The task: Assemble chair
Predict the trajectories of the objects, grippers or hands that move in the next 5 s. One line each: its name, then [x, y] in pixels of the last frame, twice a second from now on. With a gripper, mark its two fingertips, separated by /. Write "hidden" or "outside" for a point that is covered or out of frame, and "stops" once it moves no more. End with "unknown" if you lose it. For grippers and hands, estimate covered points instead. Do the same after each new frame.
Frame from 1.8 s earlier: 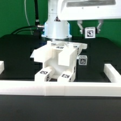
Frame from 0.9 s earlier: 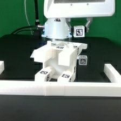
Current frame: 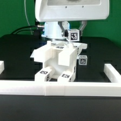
white cube nut with tags: [73, 35] [73, 37] [72, 39] [71, 41] [70, 41] [70, 41] [70, 41] stops
gripper: [67, 36]/[77, 36] [67, 38]/[76, 38] [65, 40]/[75, 40] [65, 42]/[74, 41] [60, 42]/[79, 41] [59, 42]/[80, 41] [54, 36]/[76, 34] [54, 36]/[75, 33] [54, 38]/[76, 36] [57, 40]/[79, 38] [63, 40]/[73, 39]

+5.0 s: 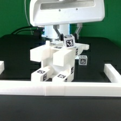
white cube nut with tags: [69, 41] [69, 41] [69, 42] [69, 42] [71, 42] [72, 42] stops
white chair assembly: [57, 61] [57, 61] [58, 61] [59, 61] [60, 61] [61, 61] stops
gripper: [63, 40]/[73, 39] [63, 40]/[73, 40] [64, 40]/[73, 40] [65, 39]/[73, 40] [67, 39]/[72, 41] [69, 39]/[72, 41] [69, 38]/[77, 42] [66, 39]/[83, 41] [63, 40]/[85, 40] [62, 41]/[85, 40] [65, 41]/[79, 40]

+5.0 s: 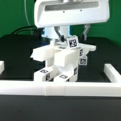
gripper: [65, 41]/[79, 40] [67, 41]/[76, 40] [67, 41]/[77, 41] [68, 41]/[77, 41] [70, 40]/[77, 41] [71, 40]/[76, 42] [72, 40]/[73, 42] [74, 40]/[74, 43] [71, 39]/[79, 43] [67, 41]/[83, 44] [64, 42]/[85, 43]

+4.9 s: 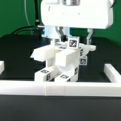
white cube nut with tags: [73, 43] [73, 43] [73, 43] [73, 43] [71, 43] [70, 43] [71, 43] [72, 43] [73, 43] [75, 43] [76, 44]
white chair assembly: [62, 61] [62, 61] [62, 61] [62, 61] [60, 61] [60, 61] [60, 61] [61, 61] [63, 61] [65, 61] [66, 61]
gripper: [65, 41]/[85, 43] [65, 42]/[84, 43] [69, 43]/[79, 43] [70, 42]/[79, 43] [68, 42]/[75, 44] [69, 42]/[73, 44] [71, 42]/[72, 44] [73, 42]/[71, 44] [75, 42]/[72, 44] [78, 42]/[73, 45] [79, 41]/[72, 46]

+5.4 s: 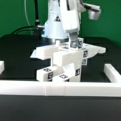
gripper: [76, 41]/[76, 46] [71, 40]/[84, 45] [68, 41]/[87, 43] [65, 42]/[88, 42] [67, 44]/[89, 42] [66, 44]/[83, 41] [65, 45]/[79, 40] [70, 43]/[77, 42] [70, 43]/[78, 42] [69, 43]/[79, 43] [69, 42]/[79, 43]

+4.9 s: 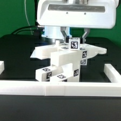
gripper: [69, 42]/[79, 43] [70, 42]/[80, 44] [72, 42]/[78, 44] [72, 42]/[80, 45] [68, 41]/[86, 45] [66, 43]/[89, 44] [66, 45]/[89, 44] [65, 45]/[87, 44] [71, 45]/[81, 44] stops

